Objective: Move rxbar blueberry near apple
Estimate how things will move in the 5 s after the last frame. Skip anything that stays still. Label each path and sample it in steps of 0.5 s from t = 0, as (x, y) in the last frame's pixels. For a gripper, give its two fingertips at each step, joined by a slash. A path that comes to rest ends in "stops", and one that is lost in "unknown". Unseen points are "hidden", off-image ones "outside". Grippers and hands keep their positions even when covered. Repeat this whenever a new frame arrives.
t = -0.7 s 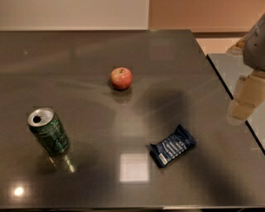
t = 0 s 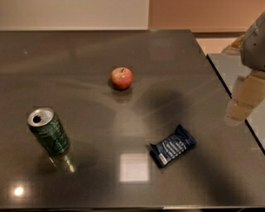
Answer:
dark blue snack bar: (173, 146) (173, 146) (173, 146) (173, 146) (173, 146) (173, 146) (173, 146) (173, 146) (173, 146) (172, 144) (171, 133)
robot gripper: (223, 52)/(231, 123) (200, 64)/(215, 135) (181, 76)/(202, 146) (168, 89)/(194, 157) (162, 98)/(195, 165) (159, 105)/(197, 170) (157, 110)/(198, 172) (158, 117)/(195, 170) (162, 132)/(186, 164) (166, 133)/(182, 155) (166, 123)/(177, 142)

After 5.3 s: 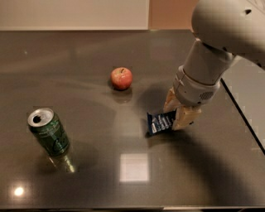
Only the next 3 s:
dark blue snack bar: (170, 121) (164, 104) (157, 94) (152, 92) (149, 91) (149, 93) (150, 95)
robot gripper: (165, 111)/(174, 129) (161, 96)/(168, 112) (157, 86)/(161, 100) (152, 84)/(156, 98) (149, 83)/(152, 97) (149, 82)/(153, 101) (148, 75)/(155, 108)

